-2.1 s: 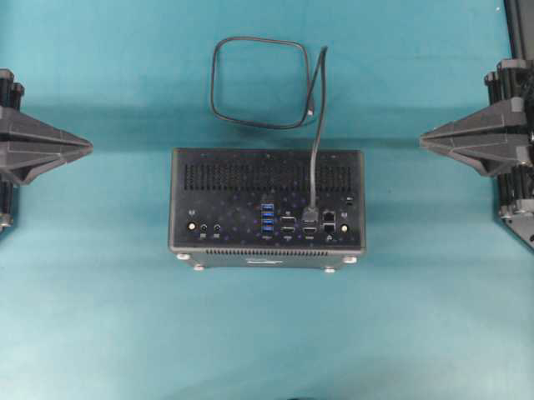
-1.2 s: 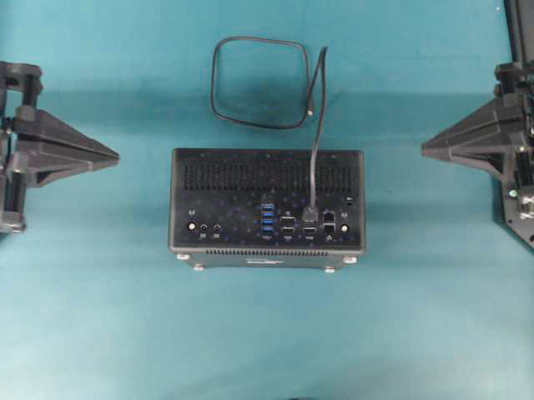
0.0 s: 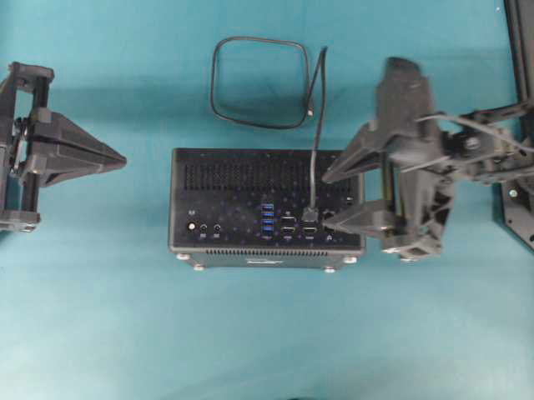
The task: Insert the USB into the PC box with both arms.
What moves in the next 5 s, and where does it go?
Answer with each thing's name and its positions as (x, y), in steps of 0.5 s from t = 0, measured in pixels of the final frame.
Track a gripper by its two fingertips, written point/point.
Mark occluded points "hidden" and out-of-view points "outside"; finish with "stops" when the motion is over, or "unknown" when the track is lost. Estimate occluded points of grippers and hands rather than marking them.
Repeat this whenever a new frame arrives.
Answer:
black USB cable: (282, 108) (282, 108) (282, 108) (282, 108) (279, 105) (275, 101) (269, 100) (267, 99) (266, 98) (266, 101) (267, 103)
right gripper: (324, 178)/(323, 223) (317, 185)/(316, 221) (311, 192)/(310, 219) (304, 198)/(304, 217) (297, 194)/(296, 210) (289, 191)/(289, 203) (275, 188)/(275, 200) (269, 188)/(269, 200) (267, 189)/(267, 201) (267, 193)/(267, 205) (268, 197)/(268, 209)

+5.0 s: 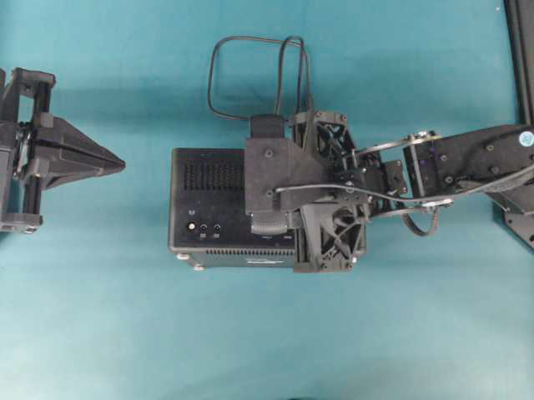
right gripper: (268, 198)/(268, 209) (265, 199)/(265, 211) (266, 198)/(266, 210) (264, 197)/(264, 215) (265, 190)/(265, 221) (269, 186)/(269, 224) (272, 188)/(272, 225) (273, 190)/(273, 223) (272, 194)/(272, 218) (272, 195)/(272, 215) (272, 197)/(271, 213)

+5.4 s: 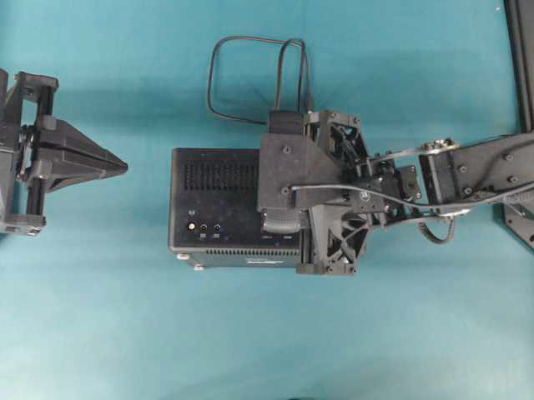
right gripper: (272, 198)/(271, 211) (272, 198)/(271, 210) (271, 198)/(270, 211) (269, 198)/(269, 214) (268, 198)/(268, 217) (267, 187)/(267, 219) (290, 172)/(289, 212) (315, 172)/(316, 212) (344, 167)/(346, 207) (374, 154)/(376, 194) (400, 149)/(403, 188)

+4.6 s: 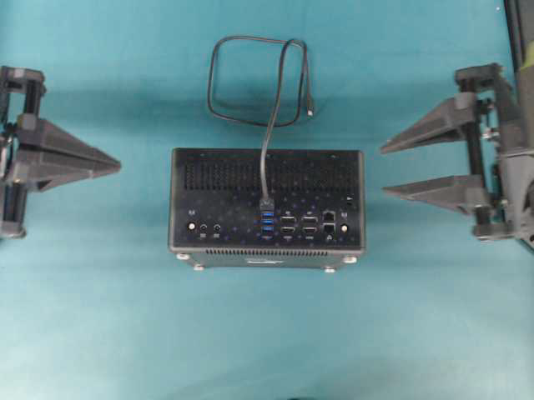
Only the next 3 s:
left gripper: (119, 163)/(119, 168) (119, 168)/(119, 173) (119, 168)/(119, 173) (121, 170)/(121, 175) (130, 174)/(130, 179) stops
right gripper: (381, 150)/(384, 190) (406, 149)/(409, 187) (414, 146)/(418, 182) (412, 148)/(416, 185) (412, 144)/(415, 181) stops

